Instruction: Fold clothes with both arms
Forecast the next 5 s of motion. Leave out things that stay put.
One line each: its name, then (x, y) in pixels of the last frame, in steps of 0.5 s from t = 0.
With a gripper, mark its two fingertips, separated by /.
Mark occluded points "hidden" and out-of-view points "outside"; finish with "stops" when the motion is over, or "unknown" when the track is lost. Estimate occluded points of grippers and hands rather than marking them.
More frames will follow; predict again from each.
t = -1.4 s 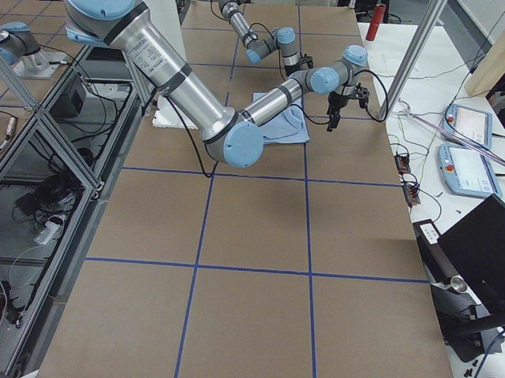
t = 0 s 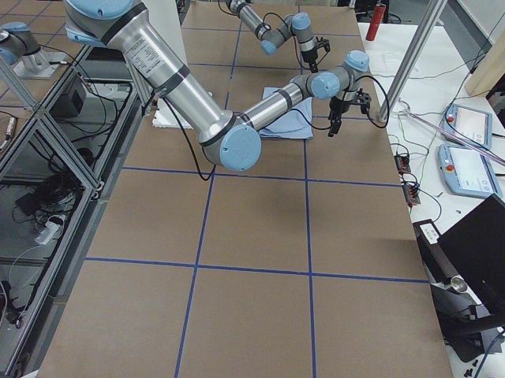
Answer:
robot's left gripper: (317, 78)/(318, 82) (328, 47)/(329, 55) (325, 8)/(322, 18) outside/(303, 2) outside outside/(289, 1) stops
robot's right gripper: (330, 121)/(330, 136) (345, 133)/(346, 150) (345, 176)/(350, 198) (314, 228)/(319, 256) (290, 243)/(294, 273) (280, 250)/(283, 279) (273, 248)/(271, 277) (280, 235)/(278, 263) (282, 231)/(281, 258) stops

